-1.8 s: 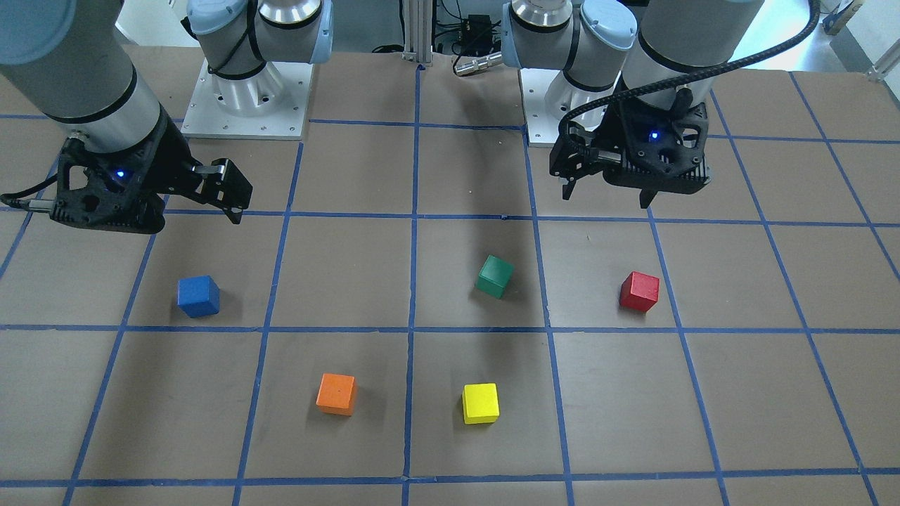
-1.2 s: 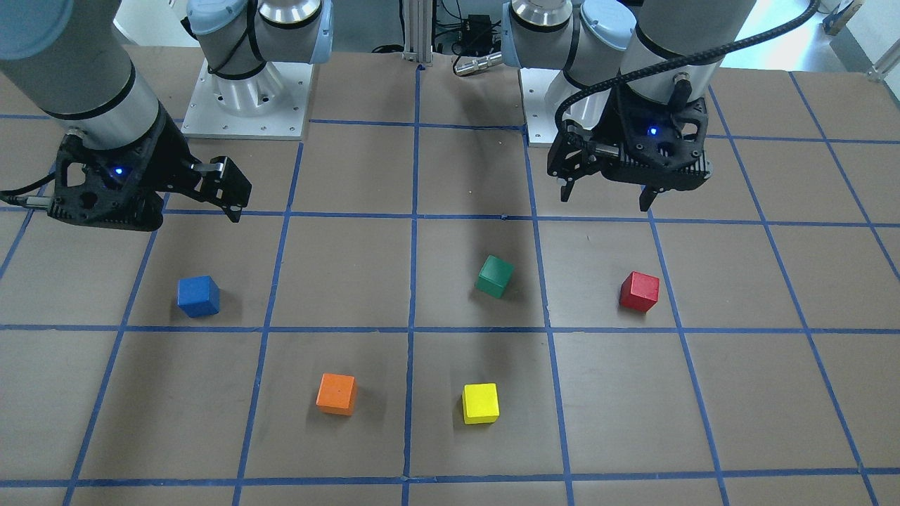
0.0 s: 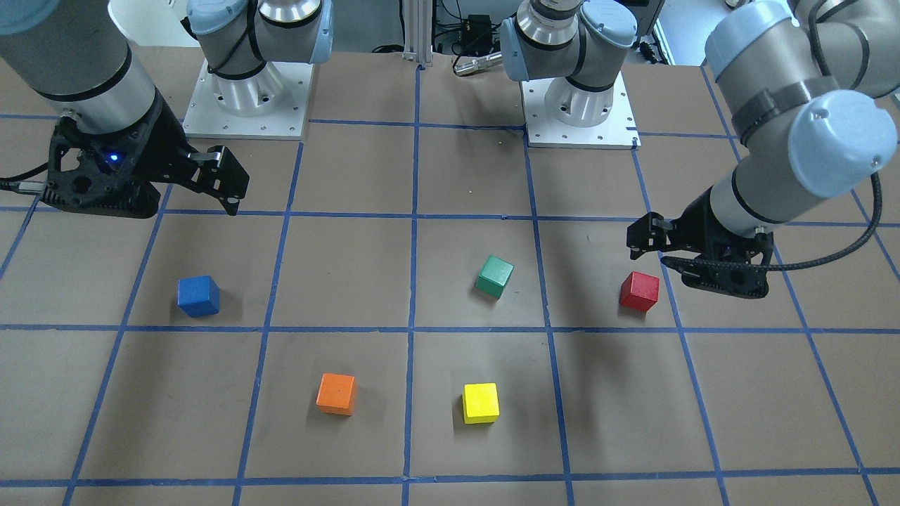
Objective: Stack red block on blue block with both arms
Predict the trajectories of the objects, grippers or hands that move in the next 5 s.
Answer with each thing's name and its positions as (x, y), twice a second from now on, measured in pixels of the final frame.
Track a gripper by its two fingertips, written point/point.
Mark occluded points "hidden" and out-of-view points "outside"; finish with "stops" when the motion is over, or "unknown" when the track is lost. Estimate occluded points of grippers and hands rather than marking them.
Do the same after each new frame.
red block: (640, 291) (640, 291) (639, 292) (634, 298) (628, 304) (588, 309) (492, 311) (437, 315) (427, 320) (417, 326) (415, 327)
robot's left gripper: (692, 264)/(633, 254) (686, 293)/(635, 279) (671, 304)/(622, 291) (663, 302)/(618, 291) (655, 305)/(628, 299) (618, 319)/(586, 314) (498, 315)/(466, 312) (445, 325)/(415, 323) (434, 333)/(404, 331) (454, 339)/(399, 331) (542, 301)/(475, 289)
robot's right gripper: (233, 209)/(161, 204) (233, 210)/(160, 205) (232, 211)/(159, 206) (232, 211)/(159, 206) (232, 211)/(159, 206) (232, 211)/(159, 206) (214, 214)/(142, 207) (204, 215)/(133, 206) (207, 218)/(138, 209) (220, 222)/(154, 214) (236, 231)/(169, 225)

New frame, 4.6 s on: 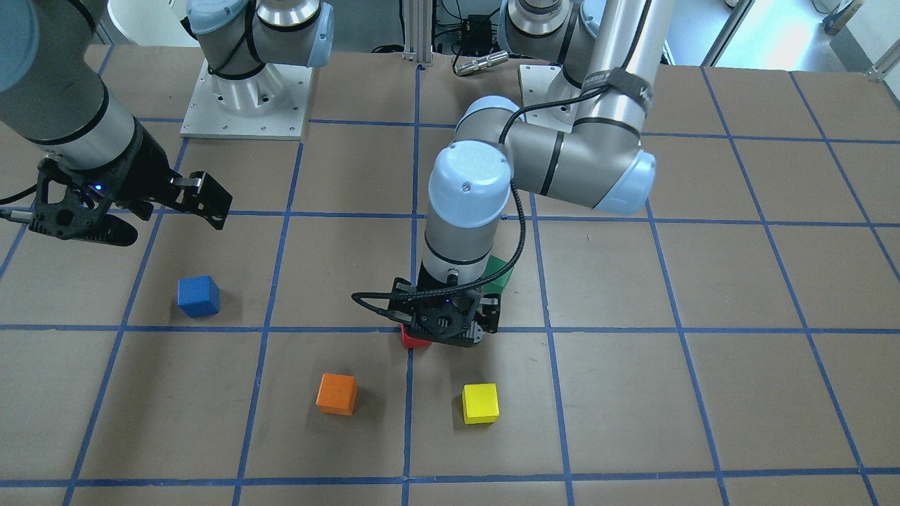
red block: (415, 327) (415, 327) (415, 327) (415, 327) (415, 327) (415, 327) (414, 327) (412, 327) (411, 327) (331, 314) (237, 297)
robot's left gripper: (470, 339)/(412, 330) (567, 279)/(498, 267) (649, 198)/(576, 190) (651, 202)/(578, 197) stops
robot's right gripper: (221, 223)/(155, 215) (251, 242)/(183, 238) (335, 284)/(271, 290) (396, 302)/(337, 309) (422, 320)/(367, 326) (435, 329)/(383, 336) (441, 321)/(391, 328) (437, 318)/(392, 325) (429, 321)/(400, 326) (388, 314)/(354, 316) (257, 282)/(220, 283)

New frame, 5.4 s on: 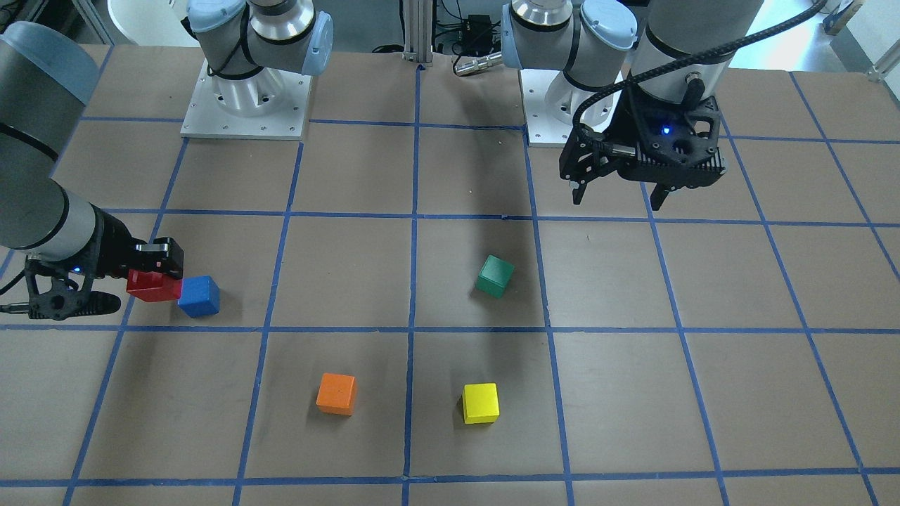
red block: (153, 282) (162, 283) (171, 284) (176, 284) stops
robot's right gripper: (181, 273)/(146, 276) (177, 280)/(142, 286) (191, 276)/(158, 282) (196, 278)/(163, 284) (199, 278)/(167, 284) (203, 277)/(172, 283) (206, 276)/(169, 283) (208, 273)/(154, 283) (183, 268)/(122, 277) (185, 243)/(115, 248) (210, 231)/(140, 230)

